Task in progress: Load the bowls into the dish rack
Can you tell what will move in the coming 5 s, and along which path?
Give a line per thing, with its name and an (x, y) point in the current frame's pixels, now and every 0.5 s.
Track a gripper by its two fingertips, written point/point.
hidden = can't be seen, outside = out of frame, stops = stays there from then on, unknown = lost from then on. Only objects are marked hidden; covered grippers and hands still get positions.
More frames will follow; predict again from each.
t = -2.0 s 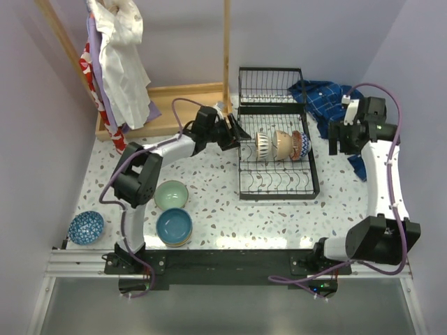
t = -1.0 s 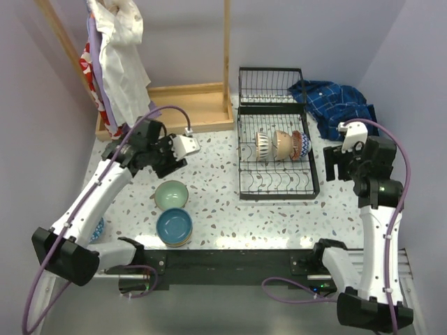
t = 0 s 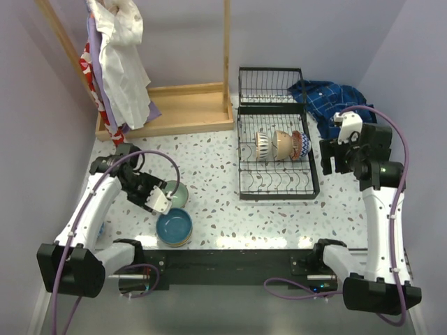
pale green bowl: (171, 195) (171, 195) (172, 191) (179, 174) (219, 130) (239, 123) (248, 129) (247, 141) stops
robot's left gripper: (157, 188)/(150, 201) (161, 199)/(154, 210) (163, 202)/(159, 207) (169, 184)/(169, 184) (215, 140)/(215, 140) (237, 126)/(237, 126) (244, 126)/(244, 126) (241, 134)/(241, 134) (241, 140)/(241, 140) stops
robot's right gripper: (322, 163)/(346, 157) (326, 163)/(349, 158) (326, 163)/(350, 158) (326, 163)/(350, 158) (325, 163)/(349, 159) (329, 163)/(353, 159) (334, 165)/(358, 160) (335, 164)/(359, 160) (335, 164)/(359, 160) (333, 166)/(356, 162) (330, 165)/(354, 161)

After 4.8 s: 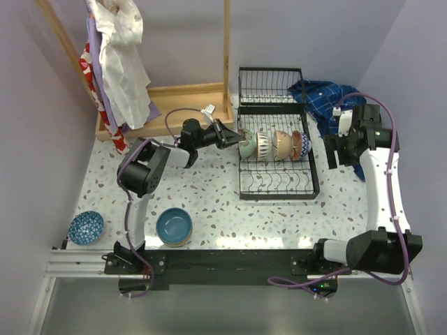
blue and red patterned bowl: (87, 228) (87, 228) (87, 228) (87, 228) (87, 228) (87, 228) hidden (100, 201) (147, 174) (225, 149) (294, 158)
robot's left gripper: (244, 138)/(244, 138) (241, 143)/(244, 140) (235, 137)/(242, 136) (199, 132)/(208, 139) (100, 168)/(115, 173) (97, 216)/(112, 219) (98, 222)/(111, 224) (106, 219)/(106, 219) (157, 187)/(157, 187) (223, 141)/(223, 141) (289, 169)/(289, 169)
robot's right gripper: (332, 166)/(356, 162) (328, 165)/(351, 161) (327, 163)/(350, 160) (324, 161)/(348, 158) (318, 162)/(340, 157) (317, 161)/(338, 154) (317, 163)/(338, 155) (317, 163)/(338, 155) (318, 174)/(339, 166) (334, 170)/(358, 165) (346, 165)/(373, 165)

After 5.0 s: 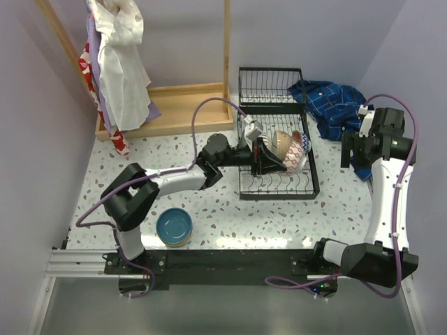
blue and red patterned bowl: (294, 158) (303, 165) (307, 175) stops
robot's left gripper: (286, 166)/(286, 166) (300, 159)/(300, 159) (309, 171)/(309, 171) (308, 172)/(308, 172) (309, 172)/(309, 172) (305, 172)/(309, 169) (283, 168)/(292, 161) (247, 168)/(254, 179) (181, 210)/(179, 224) (181, 224)/(175, 240) (185, 231)/(181, 246)
robot's right gripper: (346, 164)/(372, 165) (347, 165)/(373, 166) (345, 162)/(370, 162) (342, 166)/(367, 167) (341, 169)/(365, 171) (340, 171)/(365, 172) (342, 171)/(368, 171) (337, 170)/(362, 168) (330, 173)/(353, 170) (330, 173)/(353, 169) (329, 179)/(352, 174)

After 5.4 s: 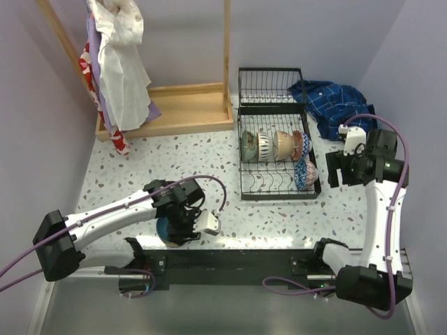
teal blue bowl: (174, 225) hidden (184, 203) (249, 186) (291, 173) (301, 169) (299, 173) (293, 175) (287, 173) stops
orange bowl: (175, 229) (175, 221) stops
robot's left gripper: (184, 234)/(182, 244) (180, 233)/(179, 234) (182, 223)/(181, 224) (242, 201)/(242, 202) (293, 182)/(293, 183) (301, 171)/(301, 171) (300, 173)/(300, 173) (296, 177)/(296, 177) (291, 175)/(291, 175) (280, 176)/(284, 178) (216, 195)/(218, 207)
robot's right gripper: (329, 180)/(353, 176) (329, 180)/(352, 176) (328, 180)/(350, 176) (329, 175)/(352, 173) (343, 164)/(369, 163) (345, 167)/(371, 166) (342, 170)/(368, 170) (340, 179)/(366, 179) (339, 179)/(365, 179) (339, 182)/(365, 181) (334, 179)/(359, 175)

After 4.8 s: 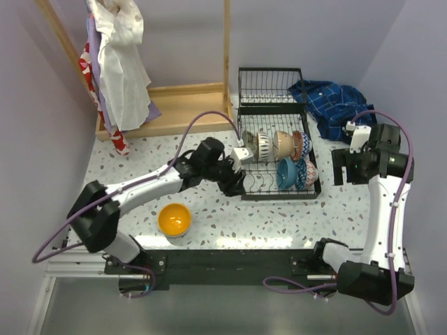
orange bowl: (175, 220) (175, 220) (175, 220) hidden (176, 215) (181, 210) (187, 202) (193, 195) (195, 193) stops
robot's left gripper: (242, 185)/(246, 193) (181, 217)/(180, 231) (174, 231)/(172, 241) (174, 238)/(173, 240) (174, 236)/(173, 238) (192, 209)/(192, 211) (199, 209)/(198, 212) (204, 203)/(203, 207) (202, 199)/(201, 208) (199, 205)/(199, 209) (198, 208)/(198, 209)
robot's right gripper: (336, 180)/(361, 178) (324, 183)/(347, 177) (322, 181)/(344, 175) (320, 185)/(342, 180) (318, 184)/(340, 179) (318, 182)/(340, 178) (317, 181)/(339, 177) (316, 180)/(337, 177) stops

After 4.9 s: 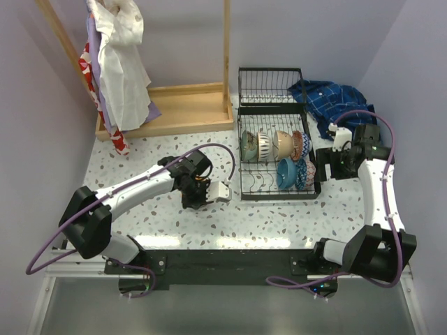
orange bowl: (198, 192) (199, 195) (201, 199) (203, 204) stops
robot's left gripper: (198, 208)/(198, 209) (199, 208)/(199, 209) (202, 212)/(202, 212) (206, 217)/(206, 217) (205, 203)/(206, 210) (202, 183)/(204, 194) (197, 173)/(201, 185) (197, 178)/(200, 191) (197, 177)/(201, 191) (198, 171)/(202, 185) (195, 171)/(199, 185)
robot's right gripper: (315, 178)/(335, 176) (314, 179)/(334, 177) (313, 180)/(333, 178) (311, 179)/(331, 179) (311, 178)/(331, 178) (311, 176)/(330, 176) (311, 176)/(330, 176) (311, 176)/(330, 176) (309, 176)/(327, 176) (287, 188)/(295, 168) (252, 201)/(250, 178)

